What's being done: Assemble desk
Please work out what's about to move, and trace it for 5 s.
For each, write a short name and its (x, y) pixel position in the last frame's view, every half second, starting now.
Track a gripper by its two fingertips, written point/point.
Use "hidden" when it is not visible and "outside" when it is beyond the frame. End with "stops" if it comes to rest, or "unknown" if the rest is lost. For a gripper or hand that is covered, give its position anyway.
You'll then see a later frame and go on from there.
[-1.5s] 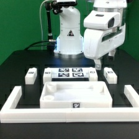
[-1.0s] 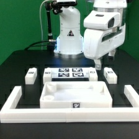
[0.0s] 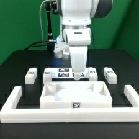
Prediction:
white square tabletop: (76, 96) (76, 95) (77, 95) (77, 95) (77, 95) (97, 100) (100, 100) stops
gripper: (77, 78)/(75, 70) (78, 89)/(76, 79) (77, 89)/(76, 83) (76, 86)/(76, 85) (76, 86)/(76, 85) (94, 91)/(94, 90) (96, 91)/(96, 90) (97, 95)/(94, 86) (97, 96)/(94, 85) (98, 88)/(97, 79) (103, 74)/(112, 67)

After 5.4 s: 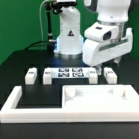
white table leg with tags: (110, 75) (110, 75) (110, 75) (110, 75) (110, 75) (110, 75) (111, 75) (110, 66) (111, 59) (115, 56) (117, 54)
gripper: (102, 74)/(115, 69) (108, 77)/(125, 75) (109, 73)/(126, 71) (107, 73)/(124, 71) (107, 76)/(124, 74) (105, 80)/(120, 78) (109, 79)/(116, 78) (109, 79)/(116, 78) (106, 57)/(114, 56) (114, 60)/(122, 59) (116, 53)/(125, 51)

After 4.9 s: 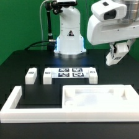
white table leg with tags: (117, 54) (118, 53) (118, 55) (123, 61) (129, 66) (130, 72) (131, 79) (131, 83) (131, 84) stops
gripper: (116, 52)/(124, 51) (116, 45)/(126, 43) (112, 44)/(122, 43) (124, 51)/(135, 50) (126, 53)/(137, 52) (125, 62)/(135, 60) (128, 69)/(138, 68) (128, 73)/(138, 72) (128, 74)/(138, 73) (122, 75)/outside (121, 75)/outside

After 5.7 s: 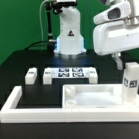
gripper: (125, 69)/outside (121, 74)/outside (122, 75)/outside (126, 73)/(138, 73) (124, 73)/(133, 75) (126, 72)/(132, 75) (123, 72)/outside (119, 75)/outside (123, 76)/outside (124, 76)/(135, 76) (126, 74)/(132, 77)

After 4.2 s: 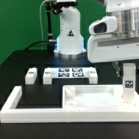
gripper: (124, 76)/(136, 75) (126, 74)/(136, 76) (127, 74)/(132, 77) (124, 74)/outside (115, 76)/outside (122, 75)/(138, 75) (126, 75)/(136, 76) (132, 75)/(136, 78) (129, 74)/outside (124, 75)/outside (122, 78)/outside

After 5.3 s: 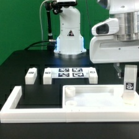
gripper: (125, 77)/(138, 77) (127, 76)/(136, 79) (127, 76)/(133, 79) (122, 76)/outside (119, 78)/outside (125, 77)/(137, 76) (124, 75)/(134, 77) (124, 75)/(129, 79) (122, 73)/(138, 79) (118, 75)/outside (120, 77)/outside

